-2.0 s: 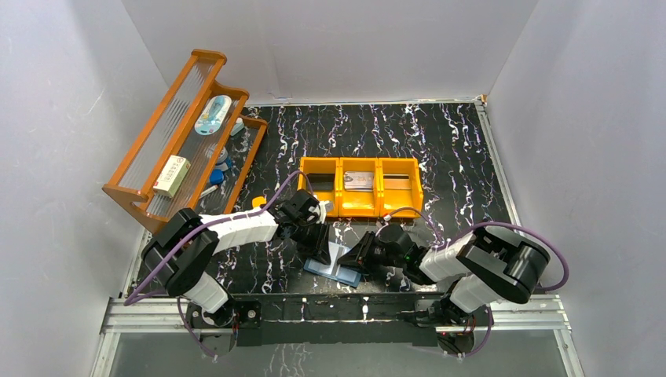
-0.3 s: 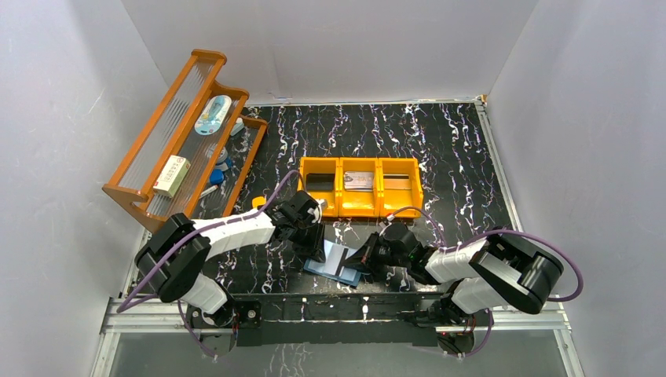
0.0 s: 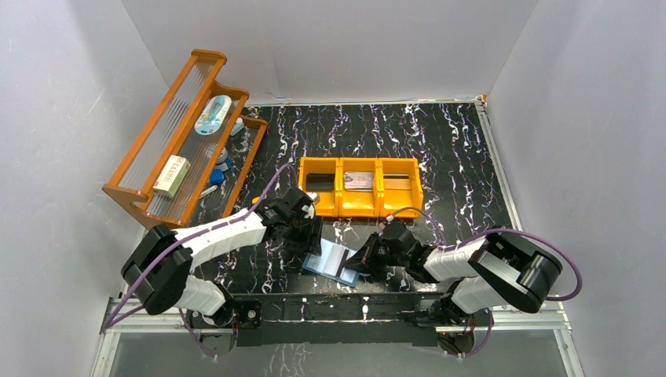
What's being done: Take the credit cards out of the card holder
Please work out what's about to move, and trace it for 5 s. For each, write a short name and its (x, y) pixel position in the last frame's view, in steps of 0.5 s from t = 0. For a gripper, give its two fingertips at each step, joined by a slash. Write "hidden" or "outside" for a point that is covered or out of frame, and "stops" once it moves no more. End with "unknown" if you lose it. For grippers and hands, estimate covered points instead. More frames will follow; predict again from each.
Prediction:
left gripper: (311, 253)/(321, 254) (324, 255)/(335, 258) (322, 264)/(331, 266) (319, 267)/(328, 269) (313, 267)/(323, 269) (328, 254)/(337, 257) (331, 258)/(341, 261) (332, 262)/(342, 264) (332, 263)/(341, 266) (331, 259)/(341, 261) (325, 245)/(336, 245)

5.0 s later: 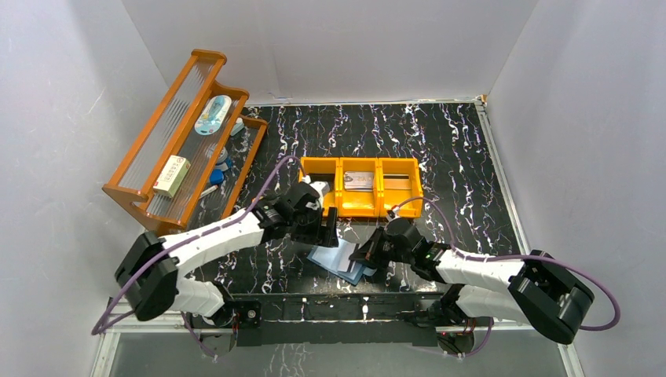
grey card with black stripe: (349, 257) (343, 246) (359, 229) hidden hidden hidden hidden hidden (358, 181) stops
left gripper: (327, 245)/(338, 246) (303, 243)/(306, 231) (279, 239)/(282, 225) (276, 240)/(278, 226) (272, 240)/(274, 225) stops
right gripper: (350, 255)/(353, 259) (345, 245)/(347, 249) (361, 227)/(363, 231) (351, 199)/(354, 202) (342, 180)/(345, 183) (340, 176)/(343, 179) (336, 178)/(339, 181) (335, 182)/(339, 185) (336, 163)/(343, 172) (308, 227)/(316, 242) (300, 237)/(311, 251)

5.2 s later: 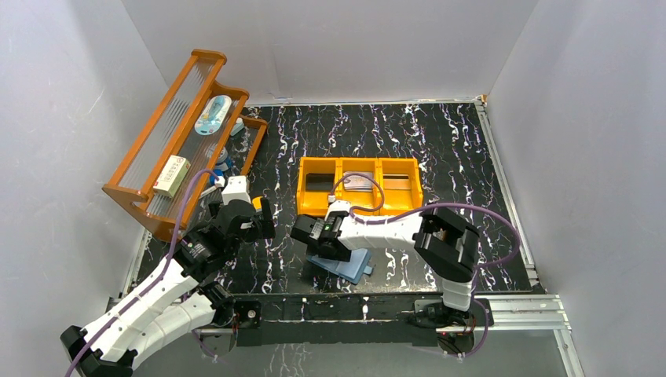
blue card holder: (340, 257) (333, 257) (326, 259) (319, 264) (319, 265) (319, 265) (319, 265) (318, 265) (321, 266) (327, 269) (336, 267)
gold card: hidden hidden (312, 256) (306, 262) (307, 263) (307, 263) (306, 263) (306, 263) (308, 264) (315, 266) (324, 266)
left gripper: (271, 237)/(273, 224) (271, 237)/(273, 224) (274, 239)/(277, 226) (289, 246)/(295, 235) (312, 254)/(322, 251) (315, 253)/(325, 250) (311, 248)/(322, 245) (309, 251)/(320, 247) (309, 255)/(319, 249) (315, 256)/(325, 252) (325, 257)/(336, 257)
right gripper: (299, 238)/(310, 252) (305, 242)/(313, 254) (312, 249)/(318, 261) (316, 258)/(321, 266) (316, 261)/(324, 267) (315, 261)/(324, 267) (314, 261)/(322, 267) (312, 261)/(321, 267) (315, 261)/(322, 268) (328, 259)/(333, 268) (344, 255)/(351, 261)

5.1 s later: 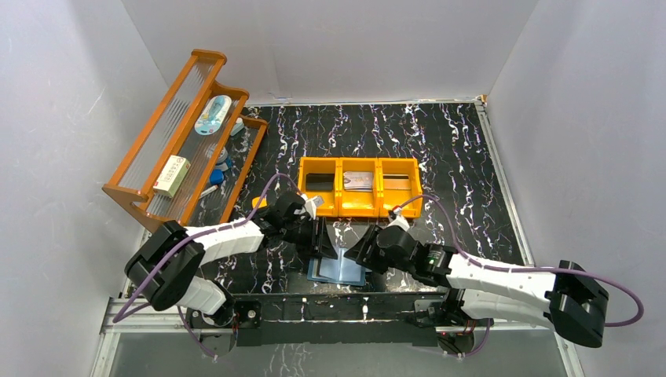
left gripper: (327, 257)/(337, 257) (337, 264)/(348, 263) (339, 263)/(350, 262) (332, 253)/(343, 253) (322, 253)/(333, 253) (316, 255)/(326, 254) (317, 258)/(328, 256) (313, 258)/(323, 258) stops
right gripper: (346, 254)/(353, 260) (362, 258)/(369, 267) (368, 256)/(374, 266) (362, 249)/(370, 258) (345, 253)/(353, 261) (331, 258)/(339, 264) (328, 260)/(336, 267) stops

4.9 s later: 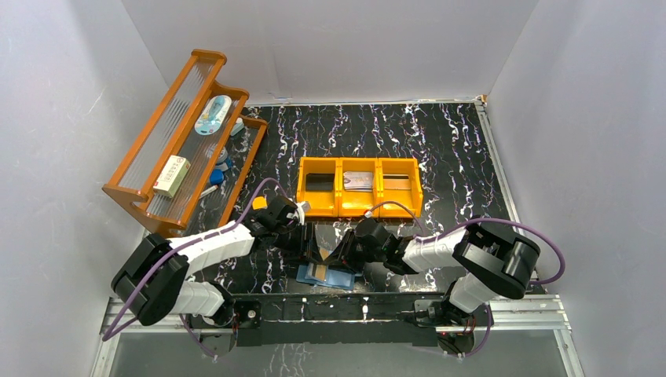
right gripper: (325, 260)/(332, 266) (324, 258)/(331, 263) (323, 256)/(331, 261) (322, 254)/(330, 260) (322, 258)/(330, 263) (323, 261)/(330, 267) (322, 263)/(328, 268) (323, 265)/(328, 269) (331, 266)/(335, 270) (336, 267)/(341, 271) (337, 267)/(341, 271)

